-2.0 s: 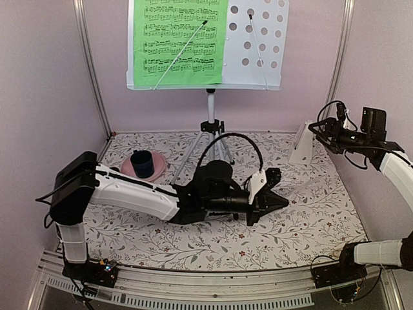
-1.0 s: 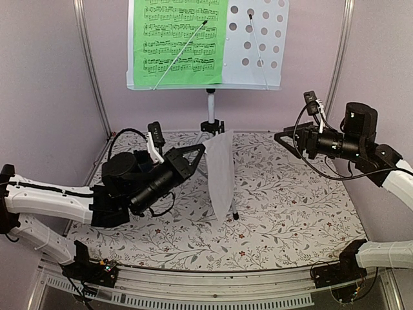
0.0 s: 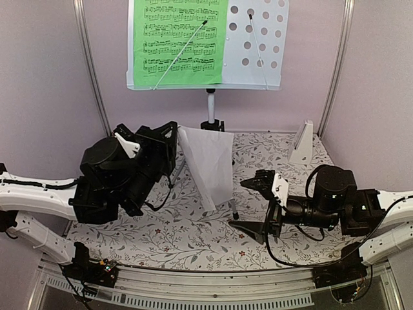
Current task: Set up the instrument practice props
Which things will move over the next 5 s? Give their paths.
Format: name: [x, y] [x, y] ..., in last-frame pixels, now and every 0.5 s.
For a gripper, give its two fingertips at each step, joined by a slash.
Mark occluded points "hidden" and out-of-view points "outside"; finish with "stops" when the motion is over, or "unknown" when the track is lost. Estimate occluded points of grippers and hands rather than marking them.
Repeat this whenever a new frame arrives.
white sheet music: [209, 165] [208, 164] [215, 170] [253, 162] [235, 182] [232, 182] [230, 163] [219, 154] [209, 151] [201, 141] [198, 146]
robot's left gripper: [176, 124]/[176, 124] [176, 119]/[176, 119] [172, 127]/[172, 118] [147, 109]/[161, 116] [180, 150]/[190, 179] [196, 166]/[196, 186] [200, 170]/[200, 170] [193, 158]/[193, 158] [184, 153]/[184, 153] [175, 144]/[175, 144] [173, 158]/[173, 158]
robot's right gripper: [228, 225]/[240, 186] [210, 202]/[221, 187] [233, 170]/[233, 170] [265, 158]/[265, 158] [269, 183]/[269, 183] [276, 158]/[276, 158] [275, 129]/[276, 128] [263, 159]/[278, 141] [249, 188]/[260, 179] [236, 202]/[243, 196] [226, 201]/[230, 199]

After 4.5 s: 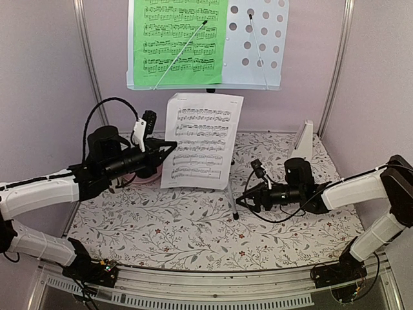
white sheet music: [201, 141] [198, 146] [203, 134] [204, 104] [172, 48] [165, 44] [169, 40] [174, 39] [177, 38] [182, 37] [208, 37]
green sheet music: [179, 41] [179, 41] [169, 42] [165, 43] stops
tripod music stand: [209, 97] [209, 97] [205, 102] stops
robot's left gripper: [176, 144]/[176, 144] [172, 156]/[172, 156] [172, 156]/[172, 156] [162, 110]/[162, 110] [138, 46]/[138, 46] [134, 42]/[134, 42] [135, 34]/[135, 34] [140, 32]/[140, 32] [141, 32]/[141, 32] [136, 30]/[136, 30] [169, 21]/[169, 21]
robot's right gripper: [237, 201]/[244, 195] [227, 202]/[230, 199] [211, 213]/[214, 210] [210, 202]/[215, 195] [240, 136]/[249, 131] [267, 105]/[276, 103] [258, 57]/[269, 60] [235, 54]/[244, 57] [237, 50]/[238, 50] [239, 51]/[239, 51] [235, 52]/[236, 52]

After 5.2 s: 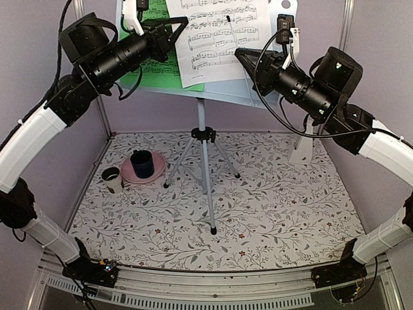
white sheet music: [221, 37] [235, 39] [246, 43] [248, 44] [247, 45] stops
robot's left gripper: [186, 21]/[186, 21] [206, 21]/[206, 21] [211, 24]/[211, 24] [216, 30]/[216, 30] [212, 27]/[218, 32] [198, 30]/[214, 42] [191, 35]/[206, 48] [137, 36]/[150, 48] [112, 54]/[131, 56] [118, 59]/[136, 61] [113, 62]/[130, 64]
robot's right gripper: [235, 53]/[236, 53] [235, 54]/[236, 54] [236, 55]/[236, 55] [234, 56]/[236, 55] [228, 71]/[239, 63] [243, 69]/[259, 59] [248, 81]/[264, 69] [248, 97]/[262, 82] [238, 139]/[249, 124] [233, 164]/[244, 154] [227, 167]/[239, 159]

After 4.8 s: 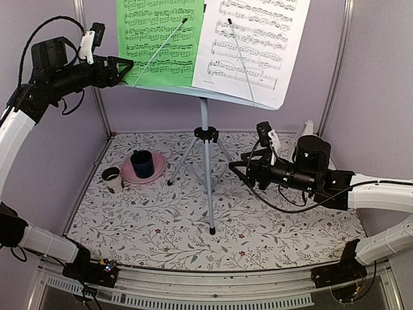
green sheet music: [159, 42] [159, 43] [159, 43] [159, 43] [159, 43] [159, 43] [159, 43] [159, 43] [159, 43] [164, 41] [170, 38]
tripod music stand: [205, 105] [205, 105] [205, 105] [205, 105] [205, 105] [205, 105] [205, 105] [205, 105] [205, 105] [208, 101] [210, 95]
robot's left gripper: [115, 62]/[132, 64] [108, 52]/[129, 56] [89, 69]/[112, 70] [99, 120]/[119, 118] [134, 167]/[150, 166] [152, 186]/[163, 187] [168, 190]/[175, 190] [172, 189]/[175, 189] [173, 184]/[174, 184] [177, 179]/[178, 179] [179, 171]/[181, 171]
robot's right gripper: [229, 166]/[241, 158] [221, 175]/[233, 168] [216, 183]/[229, 177] [222, 179]/[234, 175] [237, 177]/[248, 175] [240, 195]/[249, 193] [236, 188]/[243, 187] [239, 184]/[243, 184] [240, 179]/[243, 180] [241, 174]/[245, 175] [242, 165]/[245, 166]

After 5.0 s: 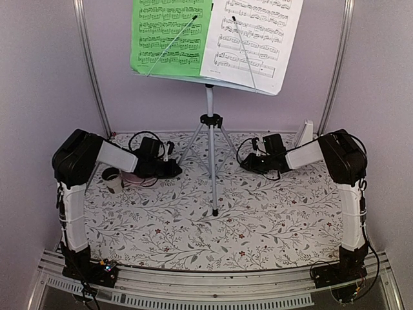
white metronome: [302, 145] [302, 145] [302, 145] [302, 145] [302, 145] [302, 146] [291, 159] [267, 186] [256, 207] [247, 218] [245, 214]
robot's left gripper: [180, 171]/[181, 171] [177, 163]/[183, 163] [169, 152]/[181, 152] [167, 153]/[180, 153] [166, 154]/[179, 154] [164, 152]/[178, 152] [162, 149]/[175, 150] [178, 172]/[187, 181] [195, 203]/[195, 223] [208, 223]/[207, 239] [215, 217]/[215, 249]
robot's right gripper: [242, 164]/[245, 165] [245, 157]/[254, 159] [269, 118]/[289, 122] [304, 109]/[324, 116] [297, 121]/[314, 126] [299, 128]/[311, 130] [291, 139]/[303, 140] [270, 165]/[278, 160] [261, 199]/[259, 183] [254, 210]/[246, 190] [251, 208]/[245, 187]

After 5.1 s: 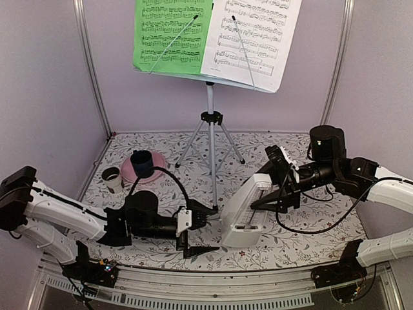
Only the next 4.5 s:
white metronome: [245, 212] [245, 211] [246, 209] [244, 208] [241, 207] [235, 210] [226, 215] [218, 219] stops
robot's left gripper: [217, 215]/[218, 249] [219, 214]/[223, 245] [221, 214]/[227, 242] [222, 216]/[226, 239] [208, 209]/[217, 241] [176, 194]/[191, 217] [176, 197]/[190, 219] [181, 200]/[195, 224] [192, 195]/[207, 217] [197, 196]/[221, 212]
robot's right gripper: [251, 206]/[245, 185] [251, 205]/[246, 183] [250, 202]/[246, 181] [250, 202]/[246, 180] [248, 202]/[245, 182] [230, 211]/[230, 192] [207, 218]/[209, 200] [198, 214]/[204, 189] [220, 188]/[230, 165] [249, 185]/[264, 172]

